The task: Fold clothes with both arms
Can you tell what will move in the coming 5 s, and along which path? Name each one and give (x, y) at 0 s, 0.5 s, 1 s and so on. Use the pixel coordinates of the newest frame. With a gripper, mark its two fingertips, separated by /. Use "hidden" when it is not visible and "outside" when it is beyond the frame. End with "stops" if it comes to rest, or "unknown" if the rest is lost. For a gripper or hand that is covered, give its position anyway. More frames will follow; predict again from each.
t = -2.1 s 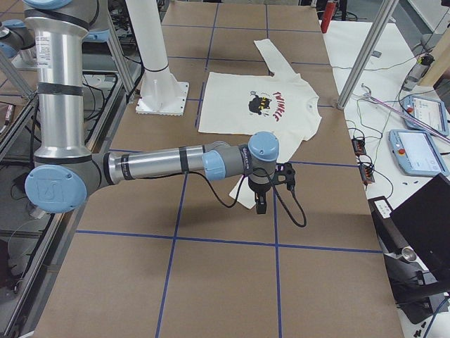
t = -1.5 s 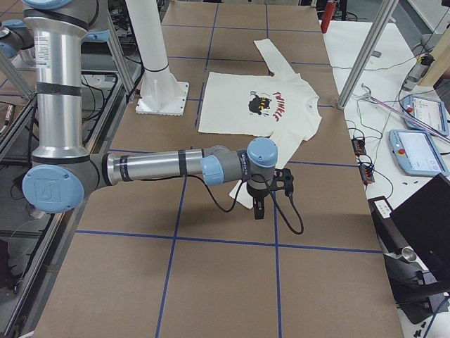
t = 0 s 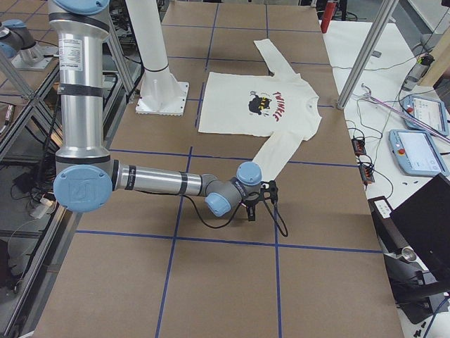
robot's right gripper: (250, 200)/(251, 217) (249, 208)/(249, 213) (250, 206)/(250, 206) (249, 203)/(249, 209) (254, 196)/(253, 215) (255, 196)/(254, 214) (255, 197)/(253, 214) (254, 197)/(252, 214) (252, 200)/(251, 215) (250, 206)/(250, 208) (250, 195)/(250, 195)

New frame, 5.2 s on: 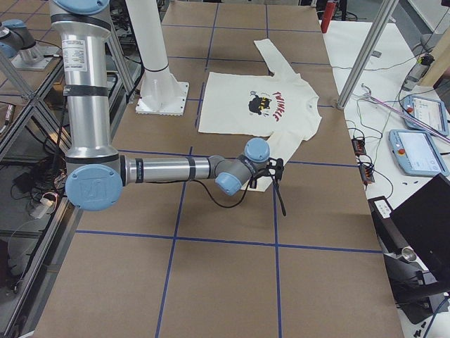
cream long-sleeve printed shirt: (263, 109) (262, 105) (262, 102) stops
robot's left gripper: outside/(249, 2) outside/(249, 2) outside/(249, 2) outside/(249, 2) (255, 1)/(251, 6) (258, 24)/(258, 28) (264, 35)/(264, 39) (270, 36)/(270, 40) (269, 37)/(269, 40) (267, 40)/(267, 43) (266, 42)/(266, 42)
robot's right gripper: (255, 179)/(254, 179) (273, 116)/(273, 116) (269, 67)/(269, 67) (255, 66)/(255, 66) (254, 62)/(253, 69) (263, 63)/(260, 76) (273, 91)/(270, 106) (273, 101)/(270, 117) stops

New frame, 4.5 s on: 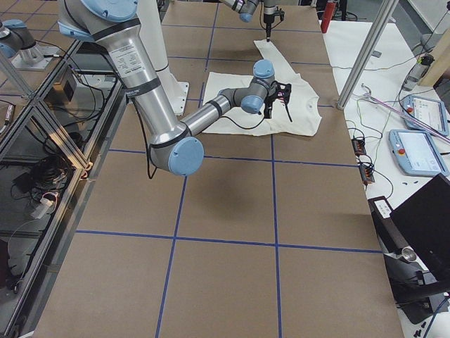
robot's left gripper: (267, 40)/(267, 43) (266, 42)/(266, 42) (265, 43)/(265, 43) (270, 42)/(270, 42) (264, 74)/(264, 74) (255, 110)/(255, 111) (250, 123)/(250, 124) (251, 124)/(252, 126) (251, 104)/(252, 106) (242, 74)/(243, 74) (242, 69)/(243, 70)
robot's right gripper: (272, 102)/(270, 118) (272, 102)/(270, 117) (274, 103)/(271, 119) (277, 125)/(275, 142) (276, 149)/(276, 167) (275, 152)/(274, 171) (274, 153)/(273, 172) (272, 151)/(272, 170) (260, 133)/(257, 151) (233, 114)/(226, 128) (213, 119)/(204, 131)

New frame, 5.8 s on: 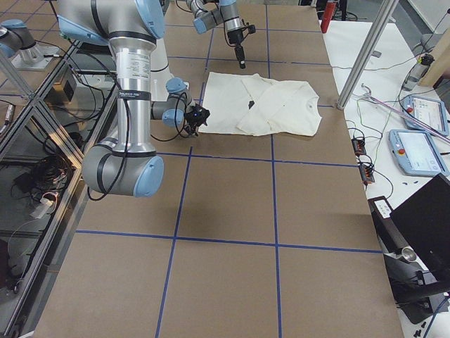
cream long-sleeve printed shirt: (258, 105) (258, 105) (258, 105) (258, 105) (258, 105) (258, 105) (257, 105) (257, 105) (254, 105) (250, 105) (245, 104)
robot's left gripper: (243, 69)/(244, 69) (243, 69)/(244, 70) (242, 69)/(244, 70) (242, 68)/(243, 69) (234, 66)/(236, 67) (224, 67)/(226, 70) (212, 70)/(215, 73) (207, 72)/(210, 76) (208, 74)/(209, 76) (208, 74)/(208, 74) (202, 66)/(202, 66)
robot's right gripper: (206, 126)/(197, 135) (203, 126)/(196, 134) (201, 128)/(196, 133) (199, 130)/(199, 130) (199, 126)/(199, 126) (198, 127)/(198, 127) (197, 126)/(197, 126) (197, 126)/(197, 126) (197, 126)/(197, 126) (197, 126)/(197, 126) (188, 123)/(188, 123)

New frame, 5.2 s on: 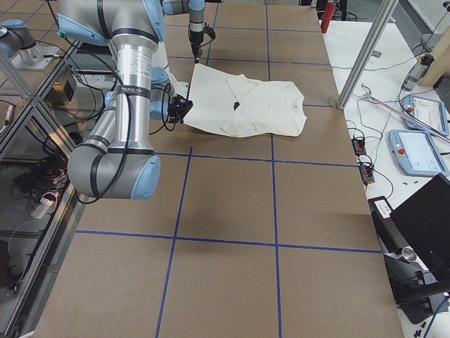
cream long-sleeve printed shirt: (243, 104) (243, 103) (255, 105) (265, 106) (268, 106) (269, 107) (269, 107) (269, 108) (269, 108) (269, 108) (262, 110)
robot's left gripper: (197, 64)/(197, 64) (197, 58)/(197, 59) (231, 58)/(231, 58) (261, 61)/(261, 61) (277, 68)/(277, 68) (281, 71)/(282, 71) (282, 70)/(283, 70) (281, 68)/(283, 69) stops
robot's right gripper: (183, 123)/(183, 123) (191, 118)/(191, 118) (226, 117)/(226, 117) (262, 120)/(262, 120) (279, 132)/(279, 133) (283, 137)/(283, 137) (288, 132)/(287, 134) (270, 122)/(265, 129) (248, 124)/(239, 134) (244, 128)/(235, 137) (242, 132)/(238, 135)

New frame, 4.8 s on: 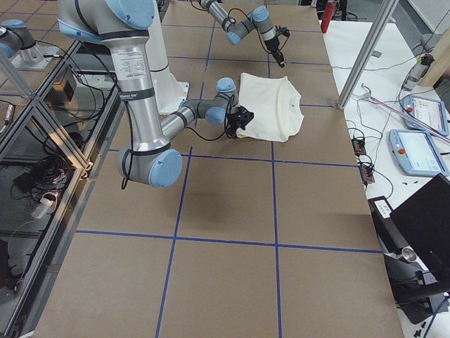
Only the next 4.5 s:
cream long-sleeve printed shirt: (269, 108) (253, 113) (238, 117) (226, 121) (222, 122) (218, 123) (222, 121) (231, 116) (241, 111) (261, 109)
robot's left gripper: (281, 66)/(283, 68) (280, 66)/(282, 68) (279, 66)/(280, 67) (266, 64)/(268, 64) (245, 68)/(248, 69) (224, 81)/(228, 84) (224, 87)/(228, 90) (230, 88)/(230, 88) (260, 79)/(260, 79) (293, 84)/(294, 85)
robot's right gripper: (244, 130)/(236, 137) (240, 132)/(239, 133) (214, 126)/(213, 127) (177, 121)/(176, 123) (179, 114)/(172, 121) (225, 110)/(214, 122) (238, 112)/(227, 125) (240, 115)/(229, 127) (242, 115)/(231, 128) (245, 109)/(235, 122)

